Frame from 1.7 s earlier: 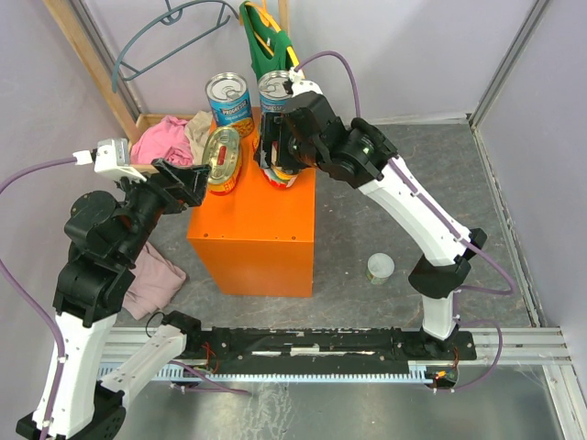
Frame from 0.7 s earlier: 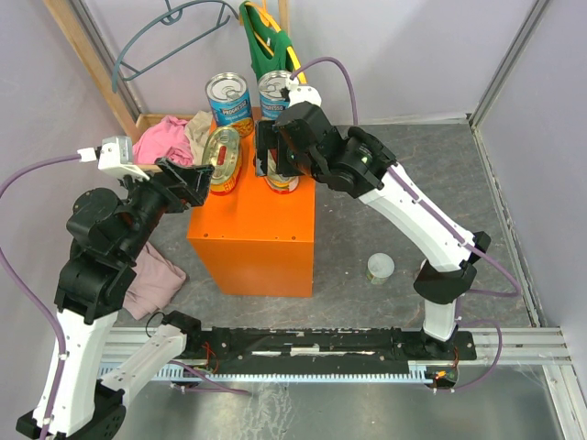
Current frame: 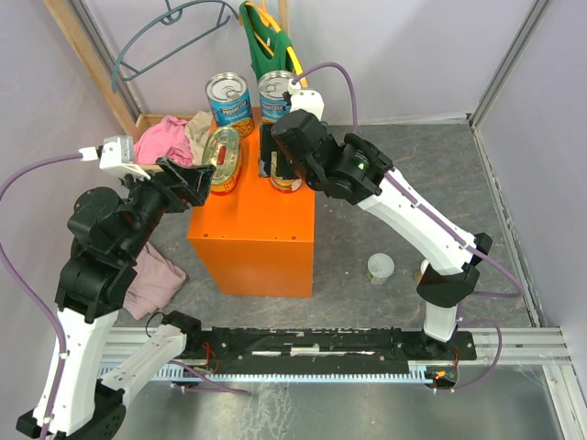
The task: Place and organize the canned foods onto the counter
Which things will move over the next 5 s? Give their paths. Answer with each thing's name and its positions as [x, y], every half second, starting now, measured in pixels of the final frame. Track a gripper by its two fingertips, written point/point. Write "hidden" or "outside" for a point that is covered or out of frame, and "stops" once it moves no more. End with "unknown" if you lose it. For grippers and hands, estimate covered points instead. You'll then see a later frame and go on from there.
robot's left gripper: [184, 170]/[213, 166] [186, 171]/[215, 167] [187, 173]/[215, 170] [188, 174]/[216, 170] [188, 174]/[216, 170] [189, 174]/[217, 170] [189, 176]/[218, 172] [190, 174]/[218, 170] [186, 174]/[210, 171] [185, 174]/[207, 171] [193, 180]/[209, 178]
robot's right gripper: [264, 160]/[298, 158] [266, 153]/[300, 157] [264, 150]/[301, 156] [263, 151]/[303, 156] [262, 157]/[302, 159] [259, 165]/[300, 163] [263, 170]/[304, 167] [268, 180]/[310, 174] [285, 186]/[305, 182] [283, 184]/[292, 182] [274, 187]/[282, 185]

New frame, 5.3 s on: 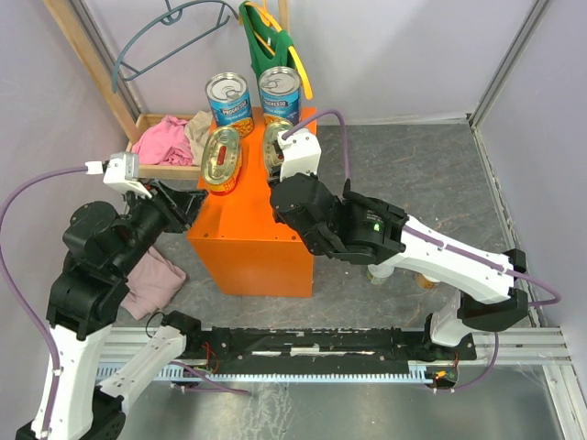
small green can with white lid: [380, 269] [380, 269] [380, 269] [380, 269] [380, 269] [380, 269] [380, 269] [380, 269] [380, 269] [380, 270] [375, 251]
robot's left gripper: [198, 191]/[206, 190] [213, 192]/[218, 191] [216, 189]/[220, 189] [216, 188]/[220, 187] [205, 191]/[214, 190] [190, 196]/[212, 194] [184, 193]/[210, 191] [185, 190]/[212, 188] [185, 189]/[212, 186] [184, 188]/[211, 185] [178, 186]/[206, 182]
robot's right gripper: [273, 187]/[281, 185] [284, 181]/[293, 179] [301, 179]/[310, 177] [335, 181]/[352, 180] [355, 220]/[394, 218] [369, 251]/[405, 254] [366, 258]/[400, 263] [365, 264]/[398, 269] [363, 265]/[395, 270] [367, 271]/[393, 275] [365, 255]/[391, 260]

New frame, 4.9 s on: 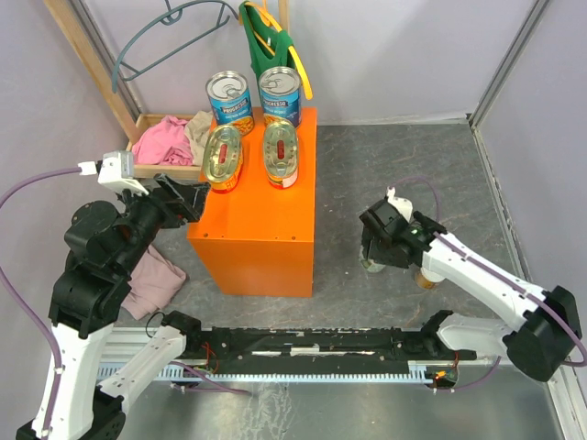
small green can with white lid: [375, 256] [376, 211] [338, 196] [289, 195] [269, 205] [259, 208] [252, 206] [249, 205] hidden [249, 205] [249, 205]
robot's right gripper: [365, 257]/[391, 261] [365, 210]/[393, 216] [339, 186]/[369, 186] [277, 198]/[309, 188] [256, 213]/[287, 198] [247, 215]/[277, 200] [239, 214]/[270, 197] [233, 225]/[269, 203] [232, 230]/[268, 206] [238, 222]/[274, 197] [247, 228]/[284, 201]

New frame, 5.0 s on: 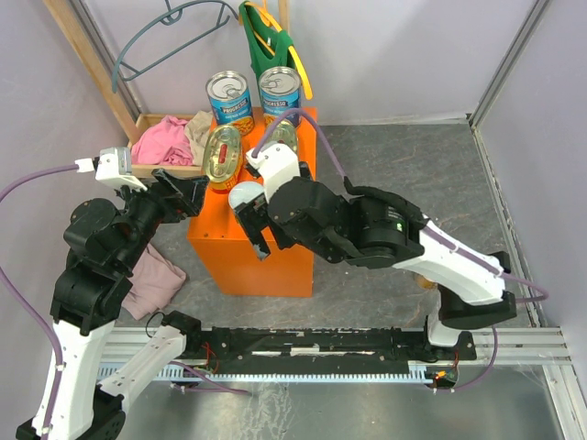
small green can with white lid: [249, 205] [249, 205] [249, 205] [238, 206] [230, 206] [227, 206] [227, 206] [224, 205] [220, 201] stops
robot's left gripper: [178, 180]/[205, 176] [180, 181]/[207, 176] [181, 182]/[208, 177] [178, 186]/[203, 181] [171, 192]/[197, 186] [164, 196]/[190, 190] [165, 203]/[190, 197] [166, 204]/[191, 198] [165, 205]/[190, 200] [163, 205]/[188, 199] [151, 206]/[179, 198]
robot's right gripper: [249, 228]/[285, 202] [283, 211]/[288, 207] [278, 204]/[278, 204] [264, 210]/[264, 210] [252, 210]/[252, 210] [256, 212]/[256, 212] [258, 221]/[258, 221] [243, 222]/[243, 222] [237, 216]/[237, 216] [235, 215]/[235, 215] [241, 215]/[241, 215]

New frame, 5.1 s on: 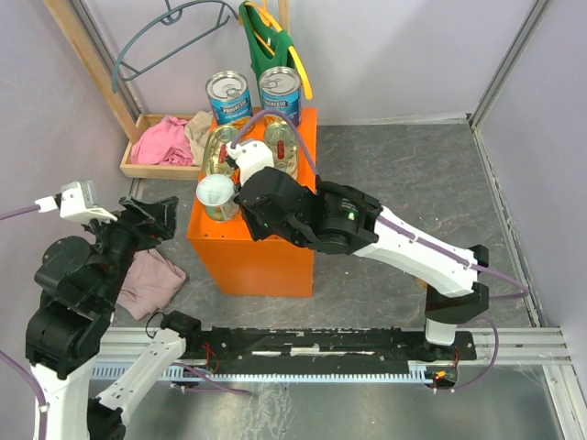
small orange can with white lid: [431, 273] [431, 273] [431, 273] [431, 273] [431, 273] [431, 273] [430, 272] [429, 271] [425, 261] [405, 213] [355, 177]
robot's left gripper: [147, 205]/[174, 196] [147, 184]/[177, 174] [147, 174]/[177, 163] [154, 161]/[186, 151] [152, 160]/[185, 150] [152, 158]/[185, 148] [153, 157]/[186, 148] [155, 156]/[187, 147] [157, 156]/[190, 147] [158, 155]/[191, 147] [164, 155]/[196, 148]
robot's right gripper: [244, 215]/[245, 214] [300, 200]/[312, 195] [366, 195]/[407, 193] [413, 218]/[444, 235] [416, 245]/[442, 266] [416, 255]/[441, 278] [417, 259]/[441, 283] [423, 261]/[440, 278] [420, 255]/[439, 271] [399, 201]/[423, 212] [341, 170]/[372, 167]

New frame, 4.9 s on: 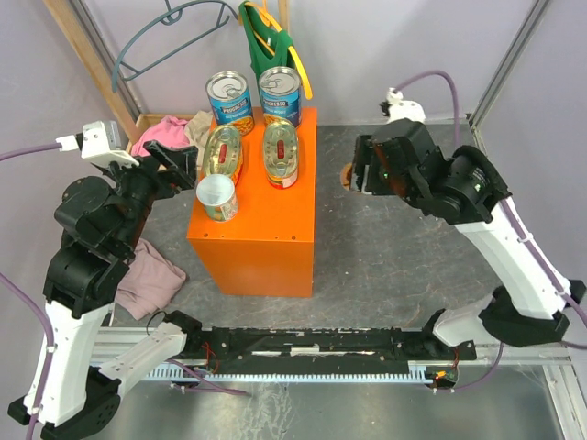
small orange can with white lid: [360, 176] [321, 185] [295, 207] [292, 206] [290, 205] [285, 201] [283, 201] [283, 201] [283, 200] [279, 196] [279, 196]
robot's left gripper: [163, 155]/[195, 148] [167, 155]/[199, 148] [171, 155]/[203, 147] [172, 155]/[203, 147] [175, 156]/[205, 148] [176, 156]/[206, 148] [176, 155]/[207, 148] [176, 156]/[207, 148] [174, 156]/[204, 149] stops
robot's right gripper: [351, 175]/[382, 175] [313, 190]/[345, 177] [288, 216]/[317, 197] [285, 218]/[313, 197] [284, 215]/[311, 195] [278, 211]/[305, 191] [274, 212]/[303, 190] [272, 216]/[304, 192] [274, 212]/[298, 194] [274, 207]/[296, 191] [272, 221]/[301, 197]

